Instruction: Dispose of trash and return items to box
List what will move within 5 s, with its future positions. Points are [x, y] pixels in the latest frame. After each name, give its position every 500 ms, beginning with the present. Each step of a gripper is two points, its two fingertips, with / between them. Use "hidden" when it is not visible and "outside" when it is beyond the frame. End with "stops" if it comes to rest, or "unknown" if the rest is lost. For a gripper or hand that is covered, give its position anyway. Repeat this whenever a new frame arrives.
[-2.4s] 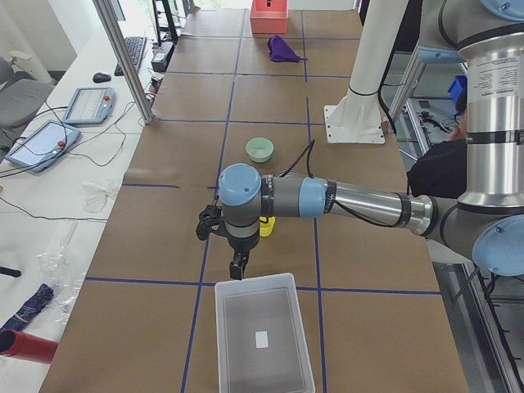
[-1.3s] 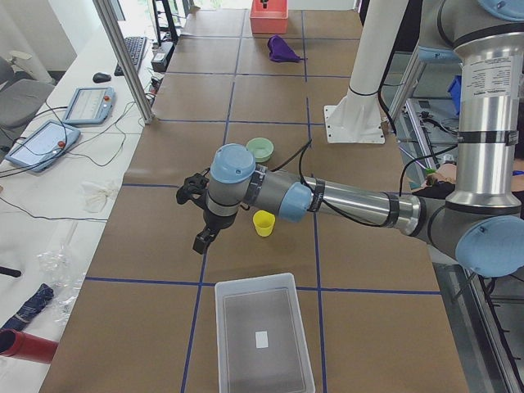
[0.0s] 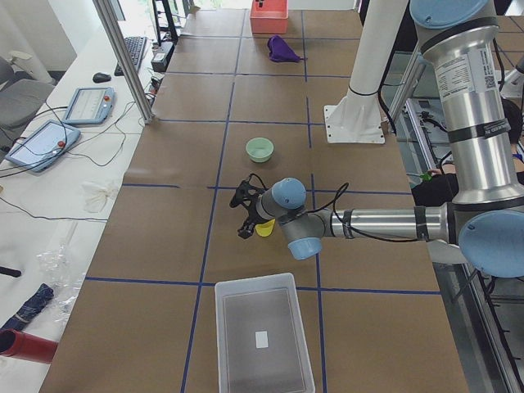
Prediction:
yellow cup: [264, 223] [264, 223] [264, 225] [264, 226] [262, 235] [251, 272] [255, 282] [262, 289] [267, 294] stops
robot's left gripper: [240, 232]/[251, 210] [255, 235]/[260, 219] [259, 231]/[261, 226] [263, 224]/[263, 224] [256, 242]/[256, 241] [241, 281]/[242, 281] [243, 304]/[243, 304] [252, 296]/[253, 296] [260, 295]/[262, 293] [254, 294]/[264, 284] [227, 270]/[247, 251]

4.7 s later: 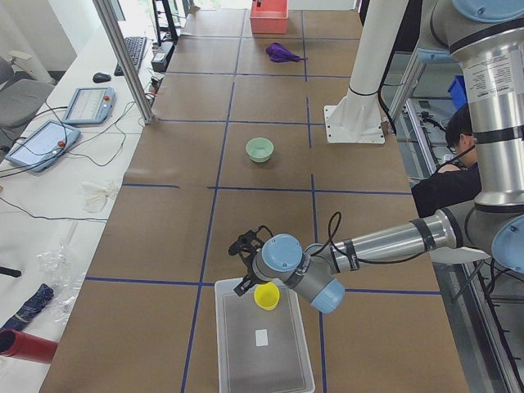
purple cloth: [282, 53] [282, 53] [282, 53] [282, 53] [282, 53] hidden hidden hidden [266, 15] stops
robot's left gripper: [243, 288]/[261, 272] [219, 257]/[240, 239] [209, 244]/[231, 227] [206, 240]/[228, 223] [205, 239]/[228, 222] [201, 233]/[224, 216] [195, 209]/[216, 190] [196, 184]/[213, 166] [204, 165]/[217, 147] [228, 155]/[235, 138] [252, 159]/[254, 144]
robot's right gripper: [259, 9]/[255, 3] [257, 24]/[254, 19] [270, 43]/[267, 36] [276, 55]/[274, 48] [278, 56]/[276, 53] [275, 43]/[275, 43] [268, 7]/[267, 7] outside outside outside outside

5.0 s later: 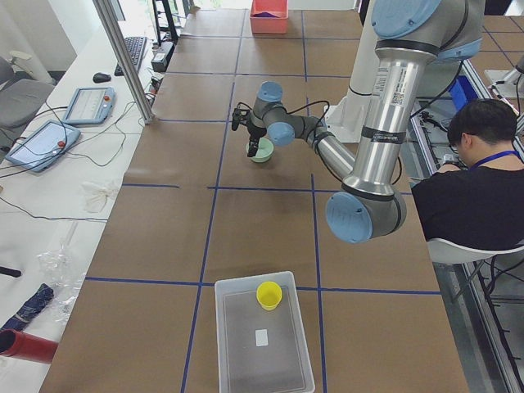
light green bowl: [260, 150] [260, 148] [260, 146] [253, 149] [237, 183] [236, 271] [252, 314] [257, 328] [261, 339] [259, 342] [257, 343]
robot's left gripper: [252, 158]/[253, 143] [258, 167]/[258, 154] [262, 157]/[262, 155] [250, 157]/[250, 157] [225, 192]/[226, 191] [220, 278]/[220, 277] [241, 331]/[242, 330] [253, 347]/[253, 346] [251, 339]/[261, 328] [225, 304]/[244, 280] [220, 270]/[235, 244]

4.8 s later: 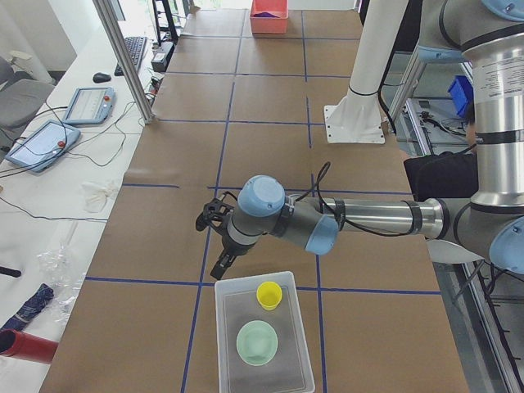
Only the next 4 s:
robot's left gripper: [217, 272]/[234, 247] [238, 288]/[248, 259] [254, 296]/[261, 266] [249, 295]/[258, 265] [250, 299]/[258, 269] stops
robot's right gripper: [258, 1]/outside [263, 9]/[262, 3] [270, 5]/outside stops

